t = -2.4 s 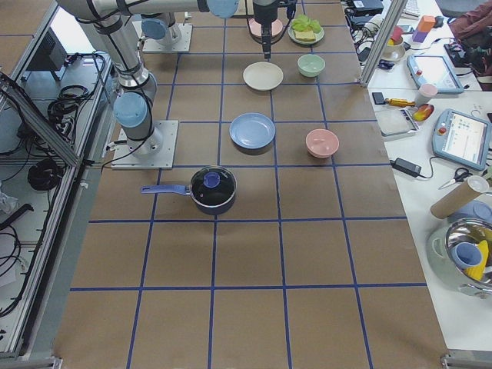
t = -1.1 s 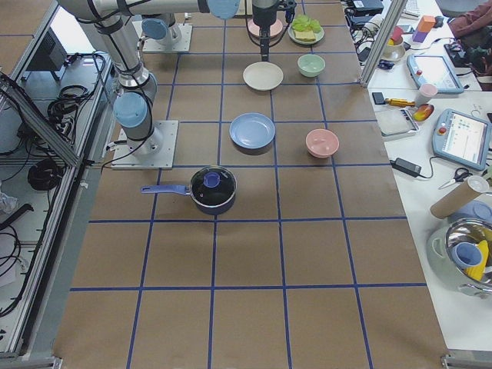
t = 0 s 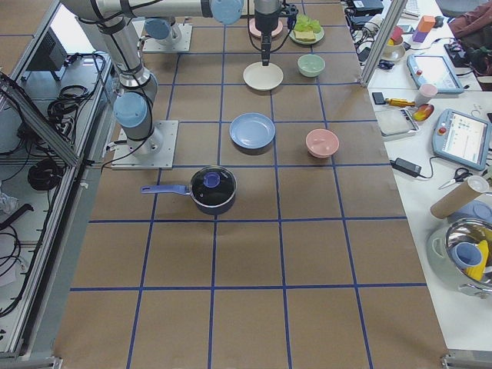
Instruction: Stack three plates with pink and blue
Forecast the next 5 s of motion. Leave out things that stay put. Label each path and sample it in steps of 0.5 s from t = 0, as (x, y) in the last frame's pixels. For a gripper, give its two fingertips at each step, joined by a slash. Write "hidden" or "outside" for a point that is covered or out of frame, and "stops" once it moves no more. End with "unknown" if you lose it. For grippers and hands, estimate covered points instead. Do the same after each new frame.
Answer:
blue plate: (252, 130) (252, 130) (252, 130) (252, 130) (252, 130) (252, 130) (254, 129) (259, 127) (265, 124) (269, 115) (273, 101)
pink plate: (265, 27) hidden hidden (265, 27) (265, 29) (269, 35) (272, 45) (268, 60) (266, 68) (264, 72) (263, 75)
robot's left gripper: outside/(254, 1) (258, 14)/(259, 24) (261, 27)/(261, 37) (259, 34)/(259, 39) (261, 35)/(261, 36) (267, 38)/(267, 39) (270, 52)/(270, 53) (264, 69)/(264, 70) (263, 75)/(263, 76) (267, 66)/(266, 75) (270, 33)/(271, 44)
robot's right gripper: (267, 49)/(266, 65) (268, 61)/(267, 77) (266, 106)/(264, 123) (259, 133)/(257, 148) (251, 142)/(250, 153) (251, 145)/(250, 151) (253, 145)/(253, 146) (259, 141)/(259, 142) (265, 138)/(265, 139) (270, 132)/(269, 133) (271, 114)/(271, 115)

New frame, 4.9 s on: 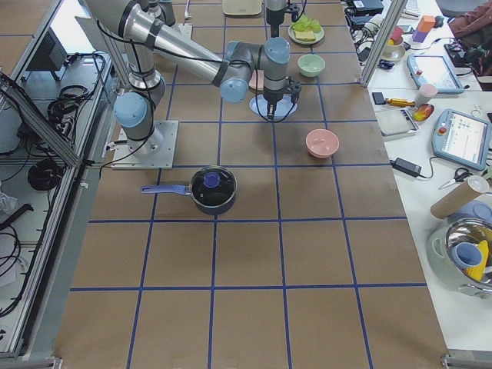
blue plate: (273, 105) (271, 84) (270, 75) (268, 72) (267, 70) (265, 71) stops
robot's left gripper: (273, 40)/(273, 52) (256, 6)/(256, 17) outside outside stops
robot's right gripper: (271, 119)/(271, 119) (268, 95)/(267, 96) (263, 77)/(263, 78) (262, 77)/(262, 78) (261, 78)/(261, 78) (261, 80)/(261, 81) (276, 77)/(274, 86) (282, 65)/(279, 79) (280, 49)/(280, 64) stops

